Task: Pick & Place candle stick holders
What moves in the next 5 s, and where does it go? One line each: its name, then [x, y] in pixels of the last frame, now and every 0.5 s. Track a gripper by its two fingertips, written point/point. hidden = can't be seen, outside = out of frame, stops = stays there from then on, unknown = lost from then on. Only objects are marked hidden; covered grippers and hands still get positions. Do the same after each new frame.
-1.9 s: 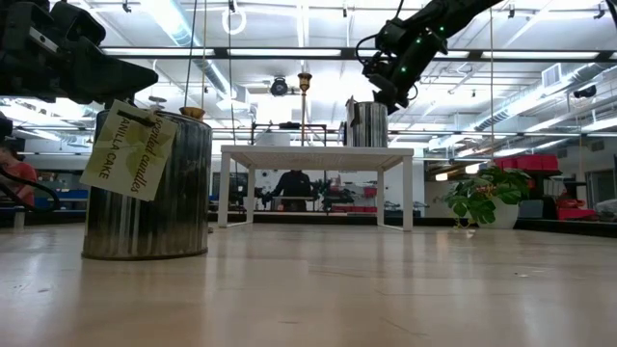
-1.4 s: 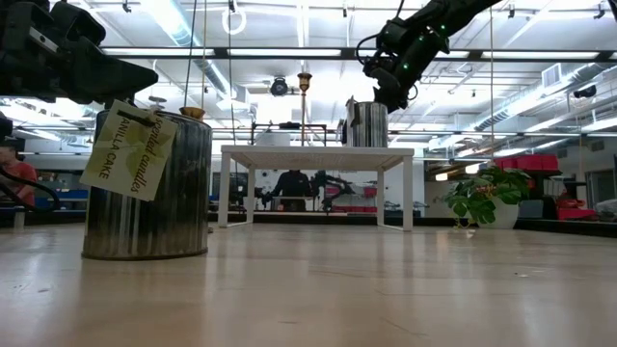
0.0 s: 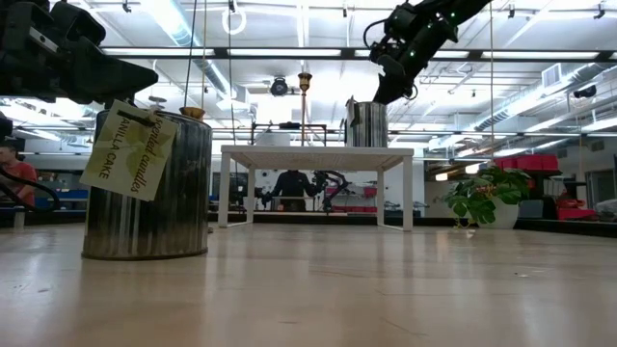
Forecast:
robot's right gripper: [369, 109]/[369, 109] [354, 81]/[354, 81] [332, 57]/[332, 57] [320, 39]/[320, 39] [304, 45]/[304, 45] [335, 53]/[335, 53] [399, 51]/[399, 51] [433, 111]/[433, 111] [454, 127]/[453, 128] [461, 122]/[460, 123] [472, 103]/[471, 104]

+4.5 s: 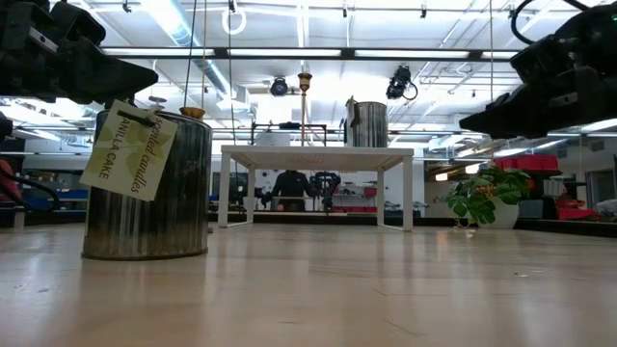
robot's right gripper: [461, 122]/[460, 123] [472, 103]/[471, 104] [481, 97]/[480, 97] [485, 88]/[484, 89] [492, 83]/[490, 84] stops

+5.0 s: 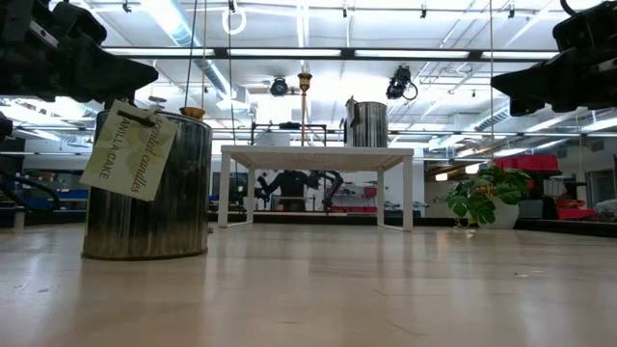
robot's left gripper: [156, 77]/[154, 74] [154, 70]/[151, 67] [151, 48]/[151, 47] [151, 44]/[151, 44] [150, 32]/[150, 32] [151, 0]/[150, 0] outside outside outside [185, 7]/[185, 6] [203, 16]/[203, 15]

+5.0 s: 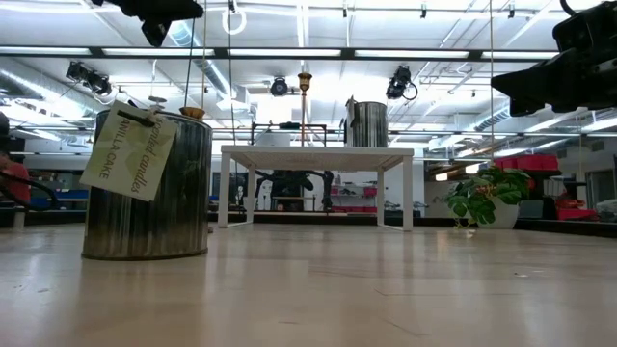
robot's left gripper: [203, 16]/[203, 15] [213, 27]/[213, 26] [212, 33]/[212, 32] [243, 38]/[243, 38] [270, 53]/[271, 52] [281, 82]/[284, 79] [288, 101]/[299, 94] [297, 103]/[310, 95] [304, 110]/[318, 103] [294, 85]/[303, 74] [283, 50]/[289, 36]

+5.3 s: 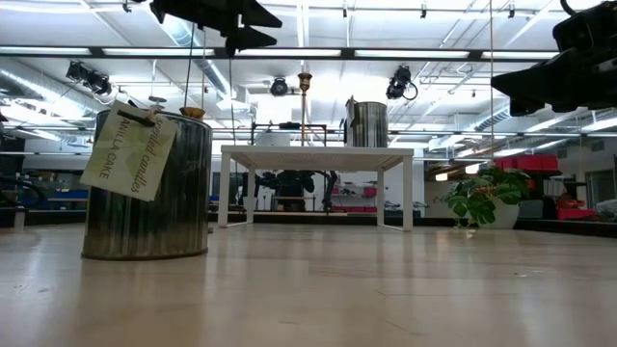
robot's left gripper: [277, 41]/[281, 25] [272, 48]/[277, 31] [271, 46]/[275, 30] [269, 49]/[275, 35] [268, 54]/[275, 44] [276, 85]/[285, 77] [290, 110]/[301, 104] [300, 122]/[313, 116] [303, 119]/[314, 115] stops

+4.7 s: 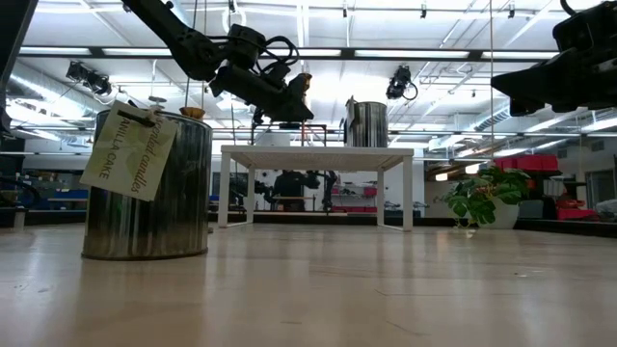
brass candlestick holder: [304, 113] [303, 113] [303, 113] [301, 112] [300, 110] [296, 105] [289, 102] [284, 103] [281, 102] [277, 98] [274, 89]
robot's left gripper: [306, 118]/[312, 116] [307, 118]/[311, 116] [307, 117]/[311, 116] [307, 117]/[311, 116] [308, 113]/[309, 113] [304, 100]/[306, 99] [294, 99]/[295, 98] [291, 100]/[292, 100] [288, 99]/[289, 98] [284, 101]/[285, 100] [279, 83]/[280, 83]

